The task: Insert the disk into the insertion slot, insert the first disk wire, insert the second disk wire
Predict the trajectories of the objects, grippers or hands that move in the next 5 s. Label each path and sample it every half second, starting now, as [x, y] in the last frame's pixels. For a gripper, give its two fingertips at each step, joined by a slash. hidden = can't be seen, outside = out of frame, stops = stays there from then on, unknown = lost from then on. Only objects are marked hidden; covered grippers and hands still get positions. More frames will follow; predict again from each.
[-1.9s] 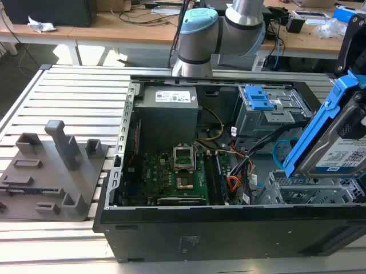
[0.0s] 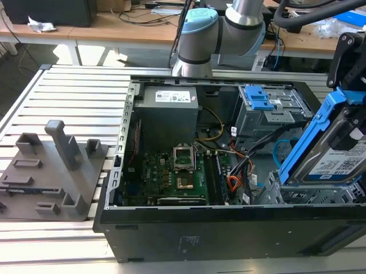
hard disk in blue caddy: [341, 143] [340, 146] [338, 143] [336, 136] [335, 138] [334, 139] [334, 140] [335, 143] [336, 146] [332, 146] [330, 147]
gripper: [329, 128]/[340, 144] [326, 132]/[337, 148] [326, 129]/[336, 144] [323, 123]/[334, 138] [323, 124]/[333, 138] [322, 125]/[332, 139] [321, 127]/[331, 142] [324, 129]/[334, 144] [323, 133]/[333, 147] [321, 133]/[330, 147] [319, 132]/[328, 146]

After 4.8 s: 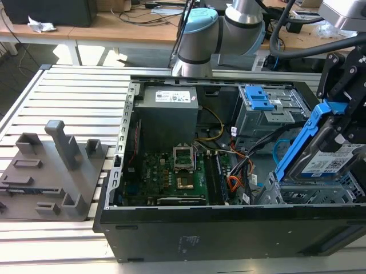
hard disk in blue caddy: [331, 146] [329, 148] [327, 149] [326, 151] [324, 152] [323, 154] [321, 155] [321, 156] [314, 166] [300, 187] [300, 187]
gripper: [320, 132]/[329, 146] [318, 134]/[327, 148] [316, 138]/[324, 152] [315, 139]/[323, 153] [313, 142]/[322, 155] [312, 143]/[321, 157] [311, 145]/[319, 159] [310, 146]/[318, 160] [310, 146]/[318, 160] [309, 143]/[321, 163] [312, 150]/[316, 157]

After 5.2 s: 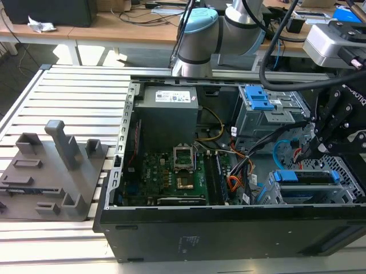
gripper: [313, 153]/[314, 154] [314, 153]/[314, 154] [315, 153]/[316, 154] [317, 157]/[317, 157] [314, 161]/[315, 161] [312, 166]/[312, 166] [314, 168]/[314, 168] [314, 168]/[314, 168] [314, 168]/[315, 168] [315, 168]/[315, 168] [312, 163]/[317, 172]

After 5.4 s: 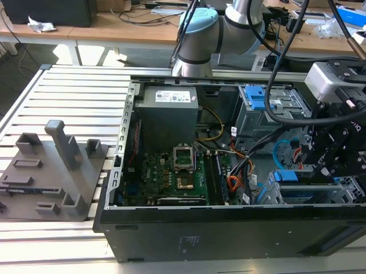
gripper: [312, 161]/[319, 174] [313, 161]/[321, 174] [320, 153]/[328, 166] [321, 152]/[329, 165] [321, 151]/[329, 165] [317, 146]/[325, 159] [312, 137]/[319, 149] [309, 132]/[316, 144] [309, 133]/[316, 145] [311, 137]/[318, 148] [308, 141]/[315, 152]

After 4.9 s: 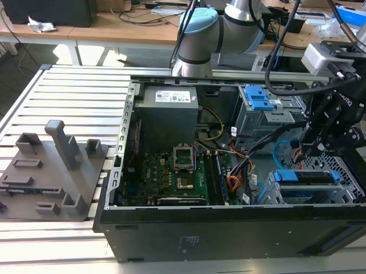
black power connector with red wires: [304, 152] [304, 152] [304, 152] [303, 152] [303, 152] [304, 152] [306, 154] [306, 156] [306, 157] stops
gripper: [309, 140]/[316, 151] [308, 141]/[314, 153] [308, 142]/[314, 153] [310, 146]/[312, 150] [310, 146]/[312, 150] [311, 147]/[313, 150] [313, 147]/[315, 150] [315, 151]/[317, 155] [315, 153]/[317, 156] [314, 154]/[316, 158] [313, 156]/[315, 159]

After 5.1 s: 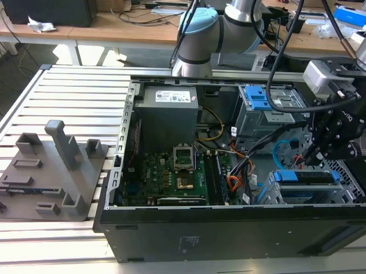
black power connector with red wires: [304, 160] [306, 161] [307, 163] [308, 164] [309, 164] stops
gripper: [312, 156]/[314, 160] [313, 159]/[315, 162] [316, 163]/[318, 167] [318, 164]/[320, 168] [319, 164]/[321, 168] [319, 165]/[321, 168] [320, 165]/[322, 168] [321, 167]/[323, 171] [321, 168]/[323, 172] [320, 167]/[324, 174] [323, 163]/[327, 170]

